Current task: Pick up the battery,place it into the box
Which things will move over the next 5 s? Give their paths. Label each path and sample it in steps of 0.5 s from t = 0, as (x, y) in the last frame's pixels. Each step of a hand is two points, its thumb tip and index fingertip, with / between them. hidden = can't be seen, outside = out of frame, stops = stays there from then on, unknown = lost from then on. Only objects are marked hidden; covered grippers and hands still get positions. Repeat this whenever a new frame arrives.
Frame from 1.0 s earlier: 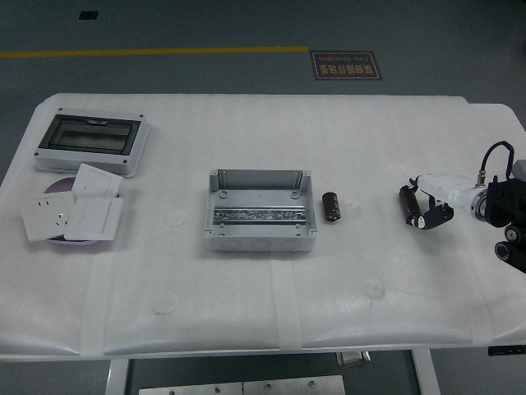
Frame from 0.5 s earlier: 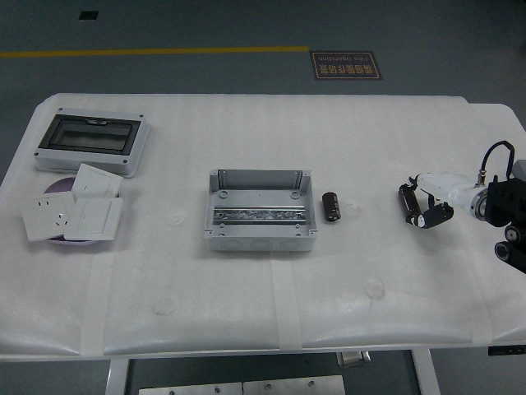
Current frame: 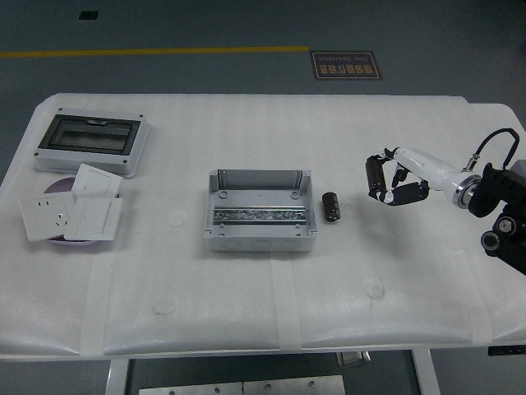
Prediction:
long dark cylindrical battery: (376, 176) (289, 160) (276, 193) (283, 227) (288, 229) stops
short dark cylindrical battery: (331, 207) (331, 207) (331, 207) (331, 207) (331, 207) (331, 207) (331, 207) (331, 207) (332, 207) (328, 195) (314, 165)
white and black robot hand: (371, 193)/(372, 158) (285, 179)/(284, 137) (271, 204)/(271, 150) (287, 207)/(291, 150) (331, 206)/(334, 154) (331, 225)/(330, 178) (326, 227)/(324, 184) (328, 225)/(326, 186) (333, 223)/(330, 192) (331, 205)/(325, 179) (317, 178)/(312, 148)

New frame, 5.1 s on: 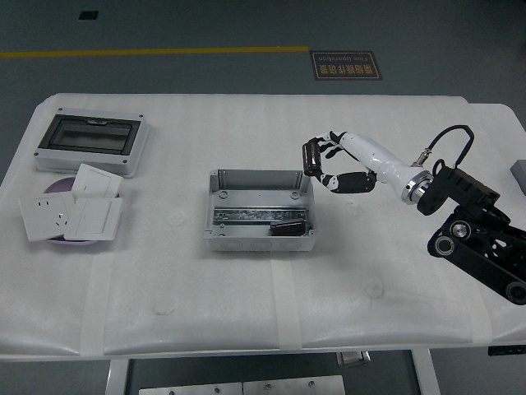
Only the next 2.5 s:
short dark cylindrical battery: (311, 159) (279, 152) (278, 193) stops
white and black robot hand: (315, 172)/(310, 142) (283, 167)/(279, 133) (276, 168)/(290, 105) (343, 95)/(370, 34) (404, 76)/(441, 21) (440, 70)/(482, 18)

